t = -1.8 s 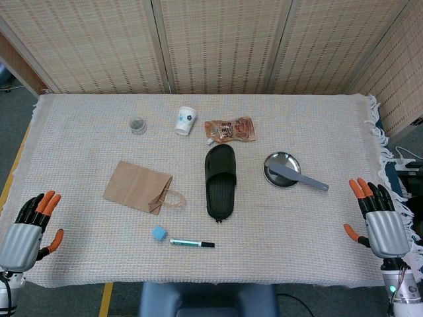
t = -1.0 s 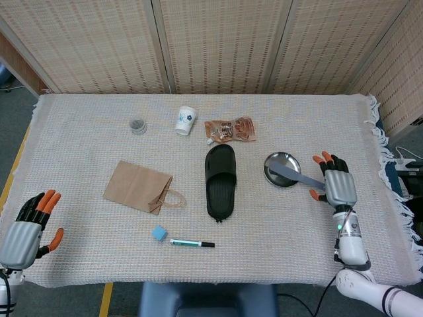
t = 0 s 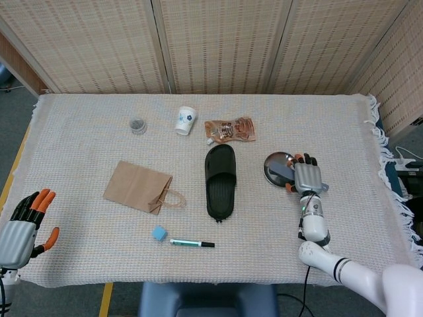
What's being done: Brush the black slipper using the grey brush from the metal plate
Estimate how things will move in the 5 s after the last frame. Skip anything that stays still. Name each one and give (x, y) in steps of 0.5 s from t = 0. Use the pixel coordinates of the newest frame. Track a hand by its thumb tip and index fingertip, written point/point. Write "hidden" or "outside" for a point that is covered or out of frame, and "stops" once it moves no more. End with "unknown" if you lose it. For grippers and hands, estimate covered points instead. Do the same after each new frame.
grey brush: (297, 176) (296, 177) (295, 180) (294, 181) (298, 177) (305, 166) (291, 162) (275, 162) (265, 163) (256, 165) (241, 165)
black slipper: (220, 182) (220, 182) (220, 182) (220, 182) (220, 182) (220, 182) (220, 182) (220, 182) (220, 182) (217, 180) (211, 180)
left robot hand: (57, 228)/(54, 192) (57, 228)/(55, 193) (57, 229)/(55, 194) (56, 230)/(54, 194) (60, 231)/(59, 196) (103, 235)/(113, 202) (154, 234)/(171, 206) (190, 232)/(211, 209) (199, 230)/(220, 209) stops
right robot hand: (287, 184)/(288, 163) (282, 182)/(282, 166) (279, 183)/(280, 168) (277, 183)/(279, 168) (280, 178)/(281, 164) (287, 167)/(288, 152) (273, 164)/(274, 149) (258, 163)/(258, 149) (250, 165)/(250, 151) (241, 167)/(240, 154) (226, 168)/(225, 154)

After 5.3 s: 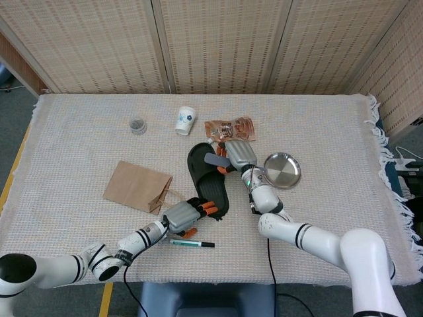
grey brush: (233, 164) (243, 167) (227, 165) (235, 165) (226, 163) (233, 165) (245, 157) (285, 156) (311, 169) (307, 175) (299, 173)
round metal plate: (282, 170) (282, 170) (282, 170) (282, 170) (282, 170) (282, 170) (282, 170) (282, 170) (282, 170) (278, 169) (272, 167)
left robot hand: (196, 229)/(217, 209) (196, 230)/(217, 210) (196, 230)/(217, 210) (195, 229)/(216, 210) (194, 229)/(216, 209) (194, 228)/(215, 209) (197, 228)/(219, 208) (174, 218)/(193, 194) (122, 209)/(130, 181) (99, 208)/(102, 178) (100, 209)/(103, 178)
right robot hand: (218, 167)/(218, 153) (227, 168)/(226, 154) (211, 167)/(210, 152) (220, 167)/(218, 152) (211, 166)/(209, 152) (218, 167)/(216, 152) (229, 158)/(228, 143) (269, 159)/(266, 142) (295, 172)/(291, 156) (291, 177)/(287, 161) (282, 175)/(279, 159)

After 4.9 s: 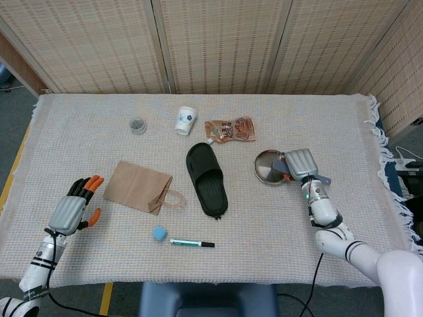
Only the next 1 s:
grey brush: (301, 173) (290, 174) (291, 164)
right robot hand: (284, 175)/(280, 159) (275, 176)/(272, 160) (280, 173)/(272, 142)

